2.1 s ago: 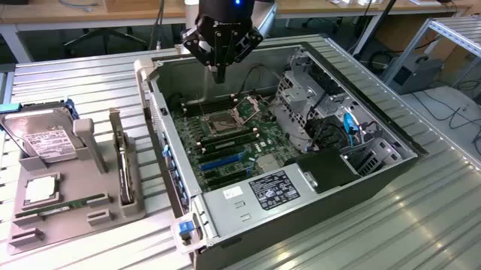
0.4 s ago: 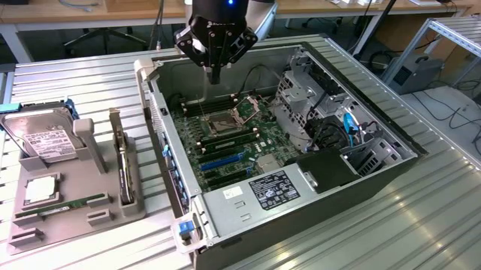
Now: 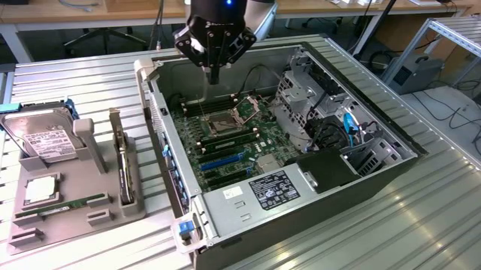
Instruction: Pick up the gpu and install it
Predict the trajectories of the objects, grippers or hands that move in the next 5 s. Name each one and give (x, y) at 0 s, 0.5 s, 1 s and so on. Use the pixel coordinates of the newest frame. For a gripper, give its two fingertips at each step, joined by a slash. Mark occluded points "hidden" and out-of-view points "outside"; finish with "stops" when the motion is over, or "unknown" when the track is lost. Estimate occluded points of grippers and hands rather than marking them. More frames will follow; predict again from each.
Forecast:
gripper: (213, 81)/(213, 81) (212, 81)/(211, 81) (210, 81)/(210, 81) (209, 82)/(208, 82) (208, 82)/(208, 82) (207, 82)/(206, 82) (206, 82)/(205, 82) stops

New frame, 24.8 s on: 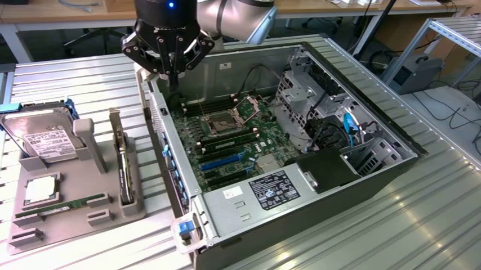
gripper: (174, 88)/(173, 88) (173, 88)/(173, 88) (172, 88)/(172, 88) (171, 88)/(171, 89) (170, 89)/(170, 89) (169, 89)/(169, 89) (169, 89)/(168, 89) (168, 89)/(167, 89) (166, 89)/(166, 89) stops

